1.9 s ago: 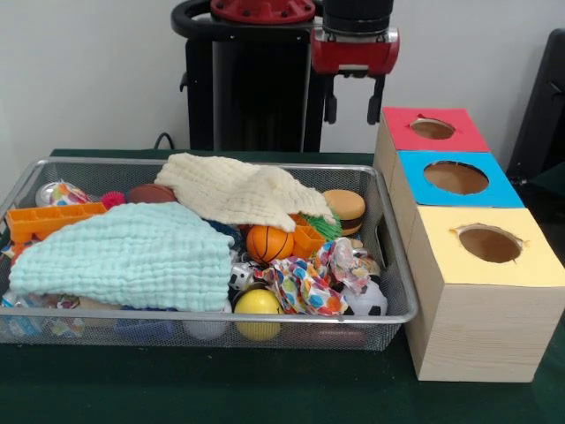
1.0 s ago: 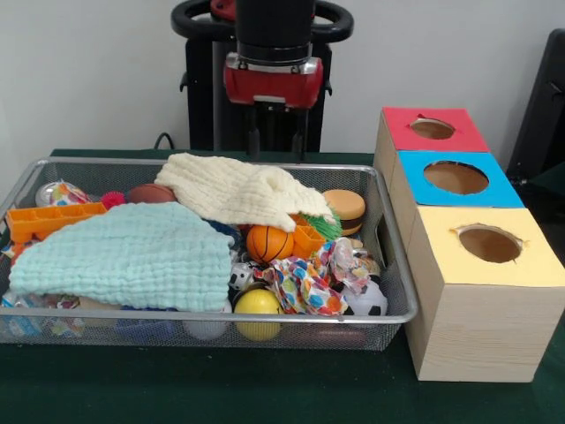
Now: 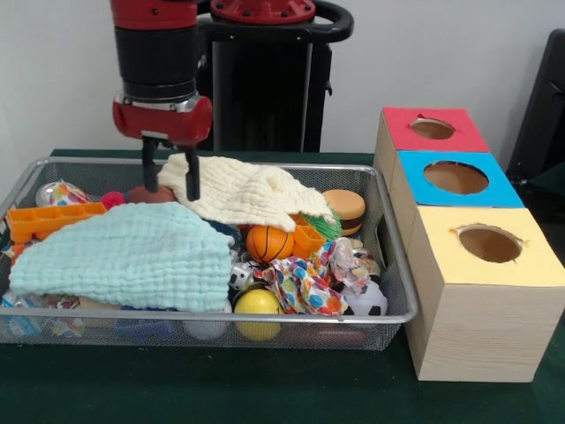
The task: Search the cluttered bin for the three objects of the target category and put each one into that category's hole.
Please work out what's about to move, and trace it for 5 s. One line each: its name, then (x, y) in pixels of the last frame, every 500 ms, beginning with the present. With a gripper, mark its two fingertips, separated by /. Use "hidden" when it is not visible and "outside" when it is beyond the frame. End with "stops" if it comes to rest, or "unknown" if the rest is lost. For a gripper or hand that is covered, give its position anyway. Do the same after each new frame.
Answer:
mint green cloth: (132, 257) (132, 257) (132, 257) (132, 257) (135, 259) (137, 260) (152, 253) (163, 248) (169, 243) (174, 239) (180, 237)
gripper: (184, 196)/(153, 191) (136, 229)/(105, 222) (77, 255)/(46, 248) (31, 283)/(2, 273) (52, 301)/(23, 293) (53, 308)/(23, 300) (79, 302)/(48, 296) (93, 289)/(61, 283) (104, 272)/(73, 266) (114, 258)/(92, 255) (124, 245)/(124, 245)

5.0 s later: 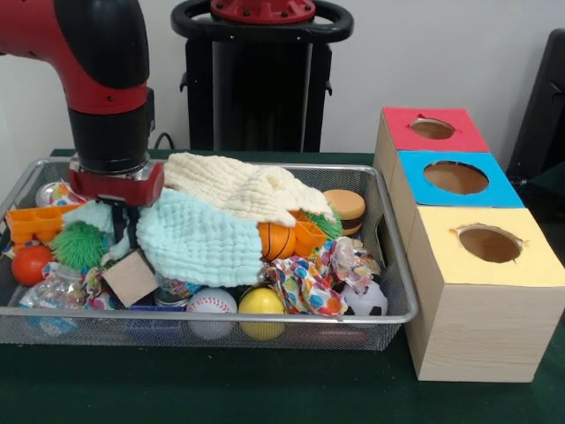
mint green cloth: (180, 237) (191, 231) (219, 235) (250, 241) (269, 243) (323, 227) (373, 212) (378, 213) (372, 219) (368, 219) (358, 215)
cream cloth: (242, 191) (243, 191) (247, 192) (254, 195) (260, 196) (266, 198) (271, 201) stops
crumpled polka-dot paper: (305, 286) (305, 286) (323, 287) (344, 289) (352, 284) (350, 280) (347, 275) (345, 273) (343, 275) (336, 276) (301, 281)
globe ball: (178, 275) (160, 277) (158, 274) (158, 278) stops
gripper: (124, 245)/(124, 245) (161, 233)/(161, 233) (218, 243)/(218, 243) (262, 254)/(262, 254) (289, 256)/(289, 256) (345, 239)/(345, 239) (405, 214)/(405, 214) (399, 219)/(399, 219) (385, 240)/(385, 240) (366, 253)/(366, 253) (317, 261)/(317, 261)

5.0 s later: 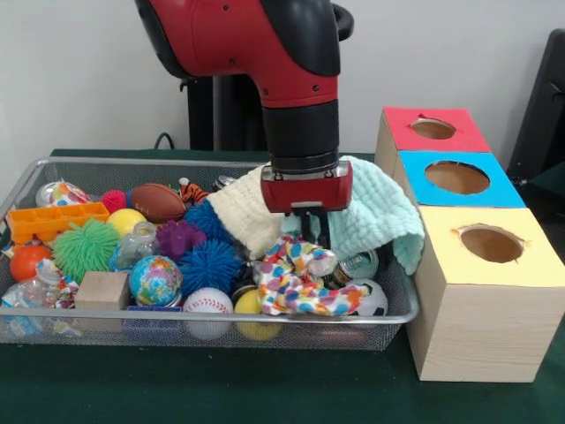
mint green cloth: (358, 215) (348, 222) (347, 222) (345, 225) stops
crumpled polka-dot paper: (301, 281) (264, 278) (253, 272) (248, 267) stops
gripper: (315, 261)/(315, 261) (322, 260)/(288, 261) (322, 249)/(288, 250) (295, 223)/(262, 224) (211, 219)/(176, 217) (177, 224)/(141, 222) (133, 249)/(98, 245) (123, 271)/(88, 267) (127, 274)/(92, 270) (129, 273)/(94, 269) (142, 266)/(107, 263)

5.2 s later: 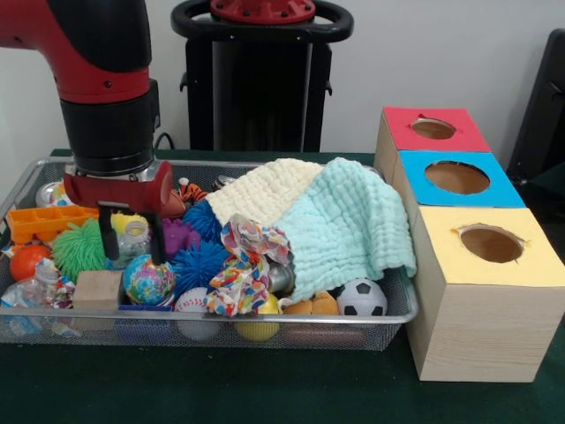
globe ball: (148, 280) (148, 280) (148, 280) (148, 280) (148, 280) (149, 280) (150, 280) (150, 280) (154, 281) (163, 281) (162, 279)
gripper: (146, 263)/(112, 260) (151, 251)/(118, 248) (139, 242)/(106, 238) (123, 234)/(90, 230) (120, 224)/(88, 220) (125, 220)/(94, 216) (129, 219)/(99, 216) (124, 227)/(93, 224) (122, 246)/(90, 242) (152, 254)/(120, 251) (152, 253)/(120, 250)

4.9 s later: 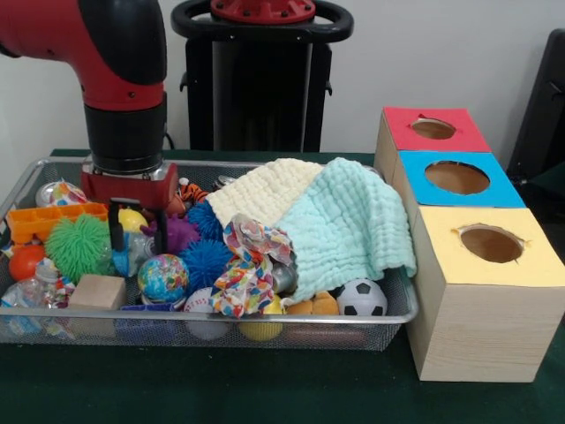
clear plastic bottle with blue label: (132, 253) (140, 251) (146, 250) (141, 245) (141, 238) (139, 238) (126, 243) stops
gripper: (151, 253)/(119, 250) (165, 251)/(134, 247) (179, 249)/(147, 246) (177, 239)/(144, 236) (161, 232)/(161, 232) (159, 230)/(159, 230) (150, 220)/(150, 220) (127, 186)/(127, 186) (118, 173)/(118, 173) (138, 184)/(102, 178) (128, 204)/(92, 201)

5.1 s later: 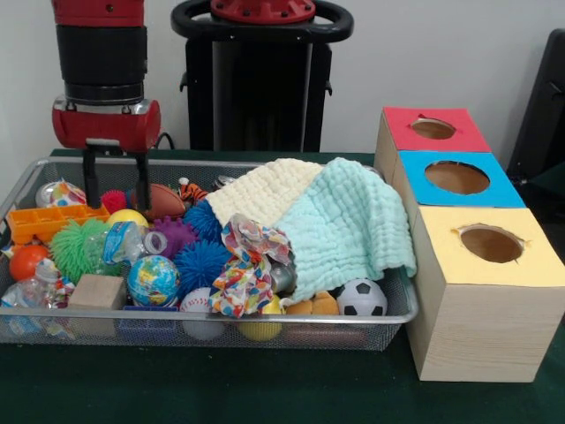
clear plastic bottle with blue label: (125, 244) (125, 244) (125, 244) (125, 244) (125, 244) (125, 244) (125, 244) (125, 244) (125, 246) (120, 249) (116, 253)
gripper: (129, 206)/(93, 204) (156, 221)/(119, 222) (203, 219)/(166, 220) (224, 219)/(191, 215) (166, 216)/(138, 207) (140, 212)/(115, 201) (137, 215)/(115, 203) (140, 225)/(125, 210) (133, 230)/(124, 213) (127, 229)/(119, 212) (103, 238)/(98, 220)

